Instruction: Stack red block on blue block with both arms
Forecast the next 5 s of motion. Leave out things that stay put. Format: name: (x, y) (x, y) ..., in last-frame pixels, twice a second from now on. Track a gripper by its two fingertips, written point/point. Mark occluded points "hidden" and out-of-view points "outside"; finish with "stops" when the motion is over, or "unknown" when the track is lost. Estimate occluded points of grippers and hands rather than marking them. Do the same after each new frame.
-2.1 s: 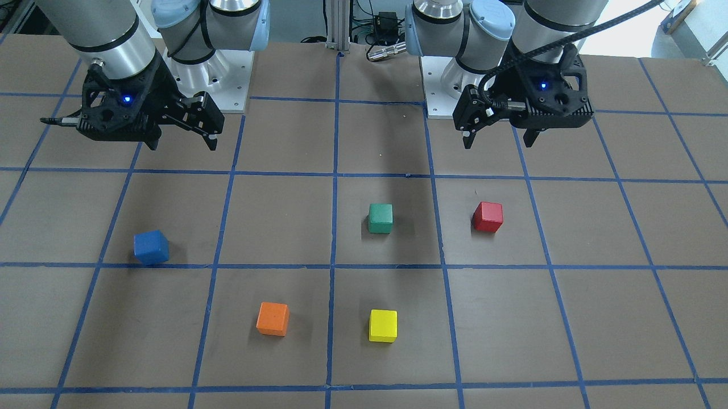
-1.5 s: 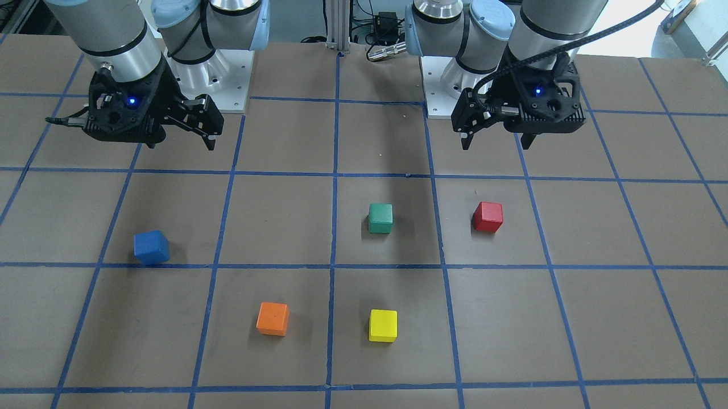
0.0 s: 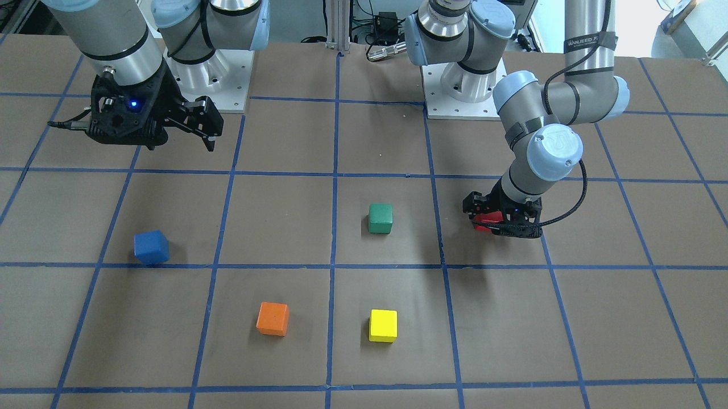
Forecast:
red block: (488, 217) (488, 217) (445, 229) (397, 243) (373, 252) (350, 262) (338, 267) stops
robot's left gripper: (510, 219)/(473, 216) (497, 223)/(475, 221) (471, 240)/(448, 237) (412, 252)/(387, 251) (361, 265)/(337, 266) (351, 269)/(318, 271) (380, 270)/(336, 270) (473, 229)/(423, 225) (515, 164)/(462, 160) (522, 156)/(468, 153) (524, 161)/(469, 158)
robot's right gripper: (211, 148)/(157, 147) (211, 148)/(157, 147) (211, 148)/(157, 147) (211, 148)/(157, 147) (211, 148)/(157, 147) (211, 148)/(157, 147) (210, 149)/(157, 148) (210, 155)/(157, 154) (214, 182)/(162, 181) (249, 226)/(196, 230) (322, 242)/(273, 251)

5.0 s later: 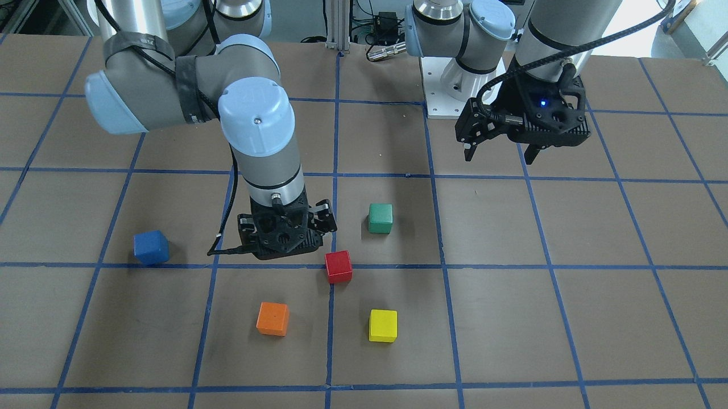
red block: (338, 267) (338, 267) (338, 267) (338, 267) (338, 267) (337, 266) (328, 252) (282, 243) (218, 236) (176, 232) (161, 234)
robot's left gripper: (524, 160)/(469, 157) (508, 162)/(454, 159) (500, 159)/(446, 155) stops
robot's right gripper: (318, 241)/(269, 250) (348, 247)/(304, 256) (357, 254)/(315, 264) (359, 258)/(318, 267) (361, 260)/(320, 268) (356, 261)/(325, 267) (348, 254)/(324, 258) (293, 237)/(266, 239) (221, 225)/(191, 226) (179, 228)/(150, 232) (161, 229)/(132, 234)

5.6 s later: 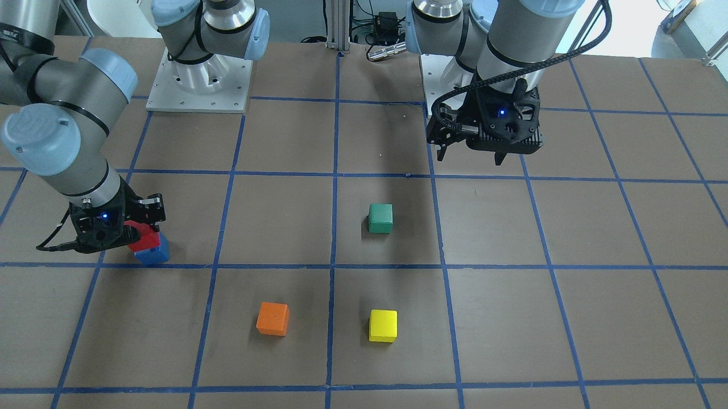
robot's right gripper: (156, 229)/(128, 235) (155, 238)/(126, 244) (152, 236)/(124, 242) (151, 237)/(123, 242) (152, 236)/(124, 242) (156, 234)/(129, 240) (160, 232)/(120, 240) (155, 228)/(106, 237) (141, 209)/(87, 216) (180, 186)/(122, 191) (187, 170)/(126, 173)

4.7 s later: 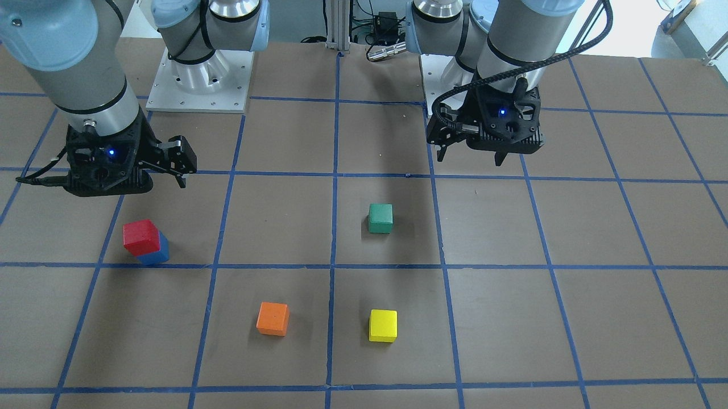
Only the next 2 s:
robot's right gripper: (182, 183)/(122, 187) (197, 164)/(137, 167) (205, 155)/(148, 159) (202, 152)/(145, 155) (201, 151)/(143, 154)

